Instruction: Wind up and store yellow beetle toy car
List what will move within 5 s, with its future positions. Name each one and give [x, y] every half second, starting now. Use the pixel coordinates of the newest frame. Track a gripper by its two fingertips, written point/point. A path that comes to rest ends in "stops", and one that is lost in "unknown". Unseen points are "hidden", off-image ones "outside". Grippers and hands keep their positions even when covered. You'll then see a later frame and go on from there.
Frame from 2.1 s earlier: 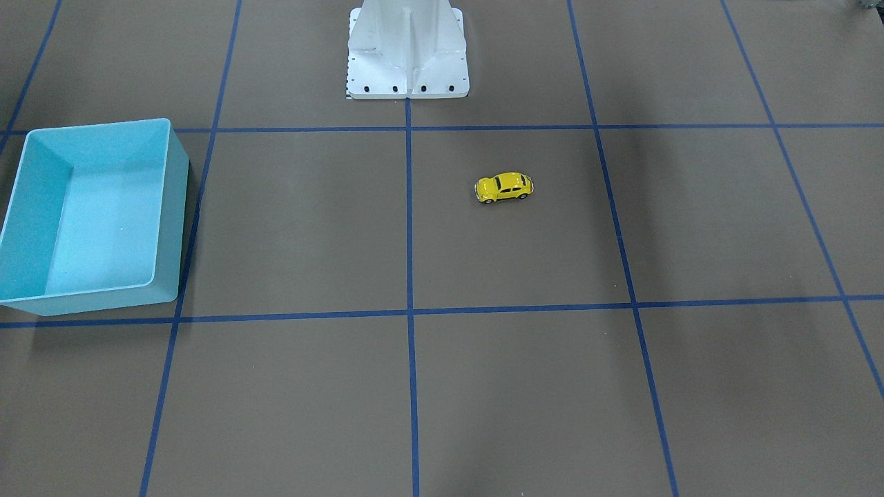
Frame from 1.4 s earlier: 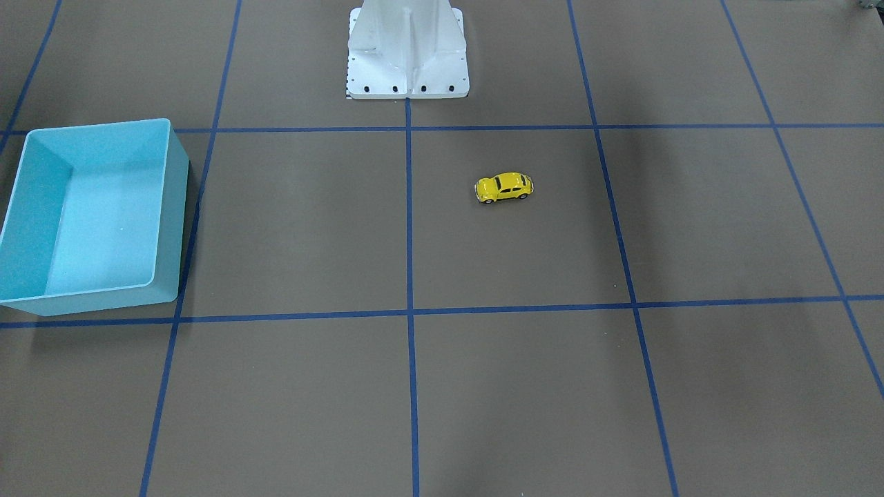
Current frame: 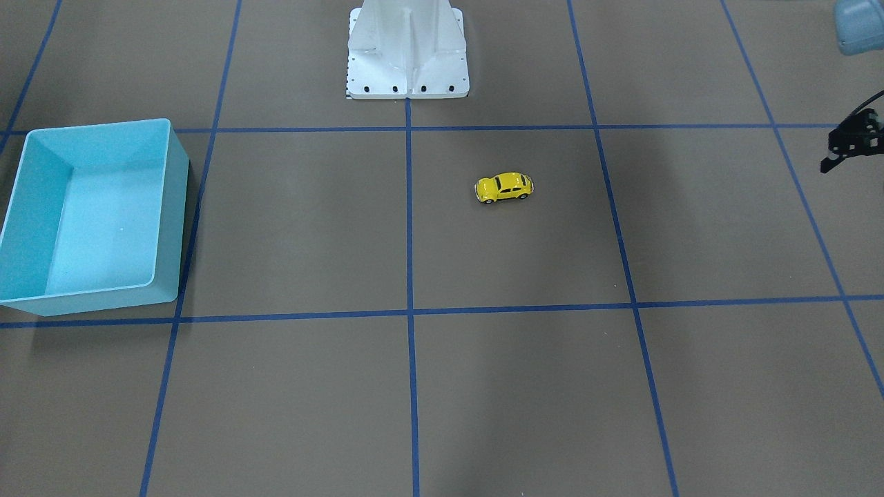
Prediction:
robot's left gripper: outside/[827, 169] [731, 213]/[683, 176] [574, 200]/[546, 159] [512, 182]/[493, 143] [507, 195]/[501, 154] [497, 201]/[489, 162] [496, 200]/[489, 166] [493, 198]/[488, 171] [488, 200]/[483, 167] [488, 205]/[483, 171] [488, 205]/[483, 175]

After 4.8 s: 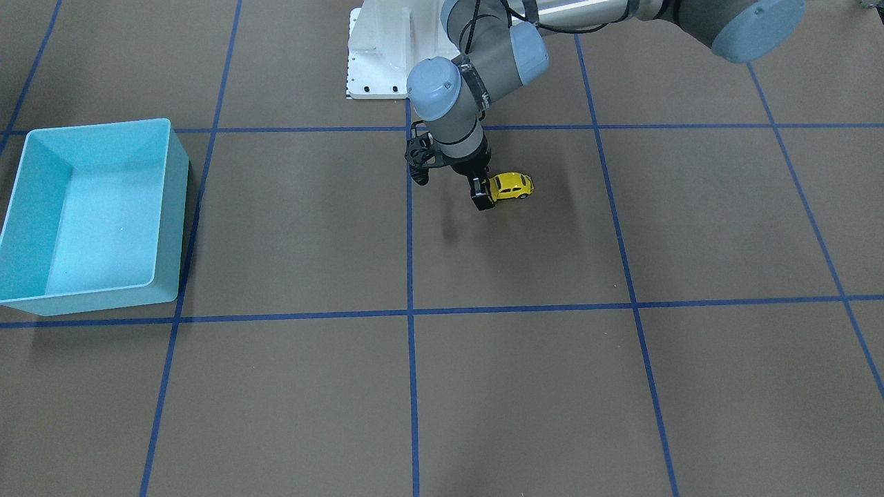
yellow beetle toy car: [504, 188] [506, 182] [523, 185] [569, 205] [607, 224] [608, 235] [609, 246] [610, 256] stops
robot's left gripper: [488, 207]/[483, 173] [487, 197]/[482, 177] [504, 197]/[498, 176] [560, 221]/[554, 199] [600, 241]/[594, 217] [607, 252]/[601, 229] [600, 260]/[596, 236] [596, 267]/[592, 244] stops

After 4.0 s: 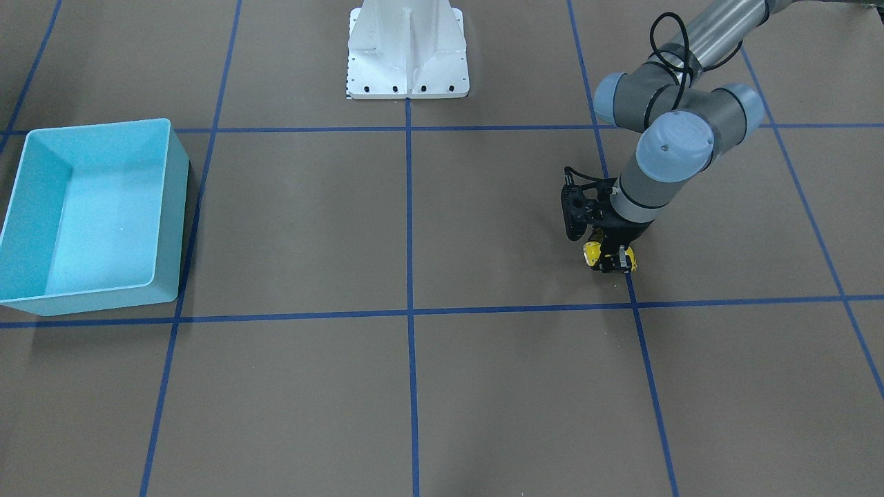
yellow beetle toy car: [610, 257] [611, 256] [612, 255] [613, 254] [622, 251] [635, 249] [648, 246] [659, 242] [669, 239] [677, 236] [684, 234]
robot's left gripper: [596, 268]/[592, 245] [596, 269]/[592, 246] [596, 268]/[592, 244] [597, 265]/[593, 242] [604, 263]/[600, 240] [616, 261]/[612, 238] [630, 259]/[626, 236] [640, 254]/[636, 232] [651, 251]/[647, 228] [658, 247]/[655, 225] [667, 245]/[663, 223]

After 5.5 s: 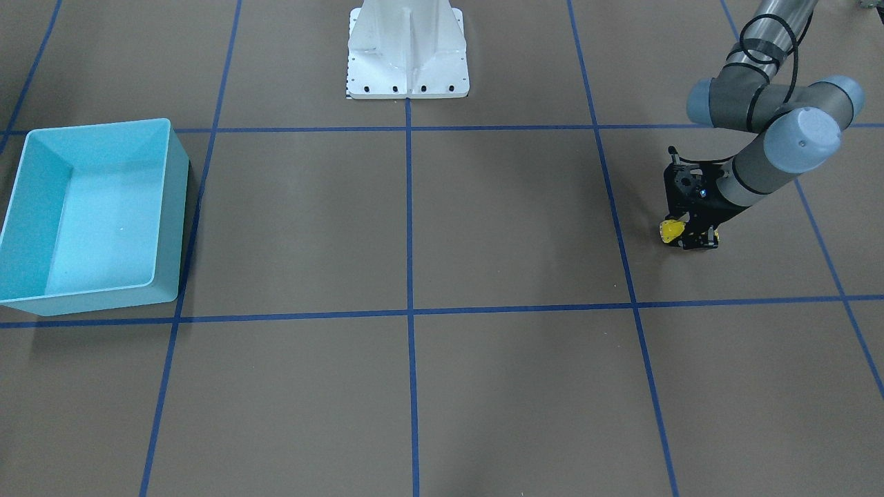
yellow beetle toy car: [689, 233] [655, 232] [582, 228] [441, 220] [299, 213] [240, 210] [230, 209] [221, 209] stops
robot's left gripper: [671, 245]/[668, 223] [675, 251]/[670, 219] [684, 257]/[677, 216] [706, 263]/[694, 221] [794, 272]/[755, 233] outside/[841, 241] outside outside outside outside outside
robot's right gripper: outside outside outside outside outside outside [4, 167]/outside [167, 97]/[113, 138] [201, 122]/[172, 167] [217, 176]/[200, 219] [219, 172]/[206, 214]

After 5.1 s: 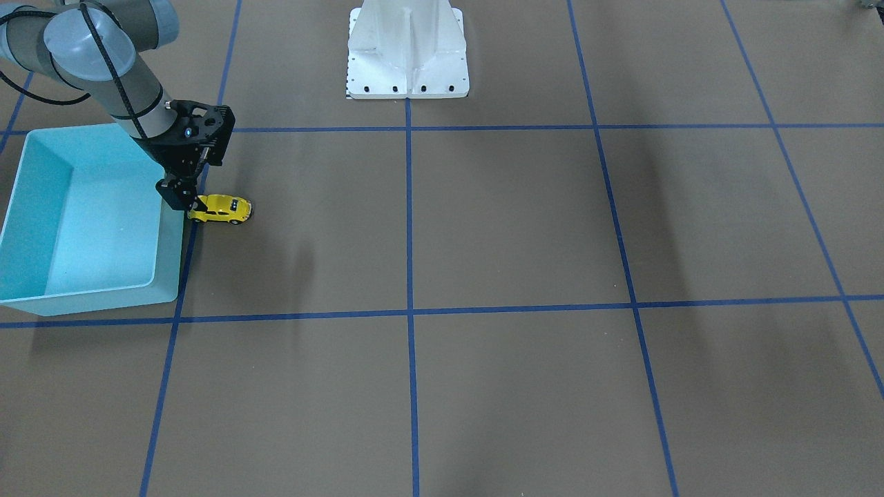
yellow beetle toy car: [220, 208] [220, 208] [220, 208] [220, 208] [221, 207] [228, 206] [250, 202] [191, 195] [132, 188] [72, 181] [89, 201]
robot's right gripper: [219, 172]/[206, 213] [219, 175]/[207, 216] [224, 178]/[213, 218] [225, 182]/[214, 223] [227, 188]/[216, 227] [228, 200]/[223, 219] [254, 193]/[248, 215] [198, 156]/[188, 181] [107, 153]/[101, 178] [69, 184]/[66, 208] [82, 215]/[79, 238]

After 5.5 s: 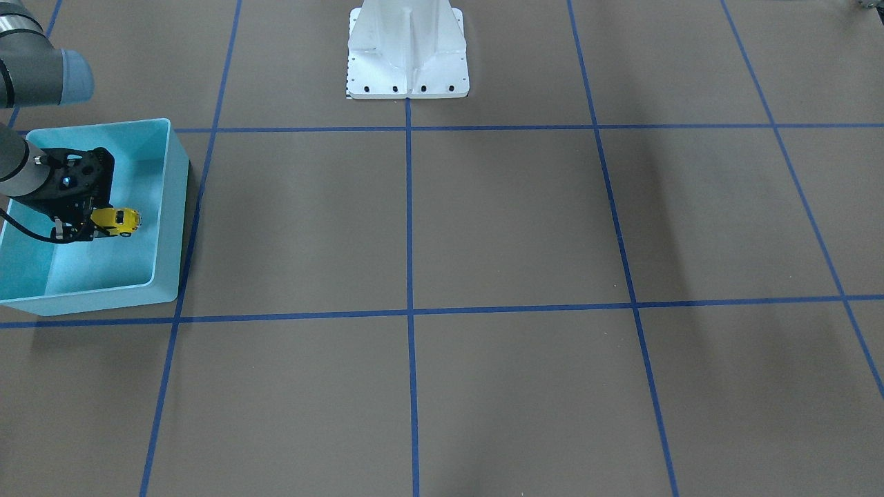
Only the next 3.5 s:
robot's right gripper: [112, 216]/[109, 238] [113, 203]/[108, 246] [70, 209]/[39, 257] outside outside outside outside outside

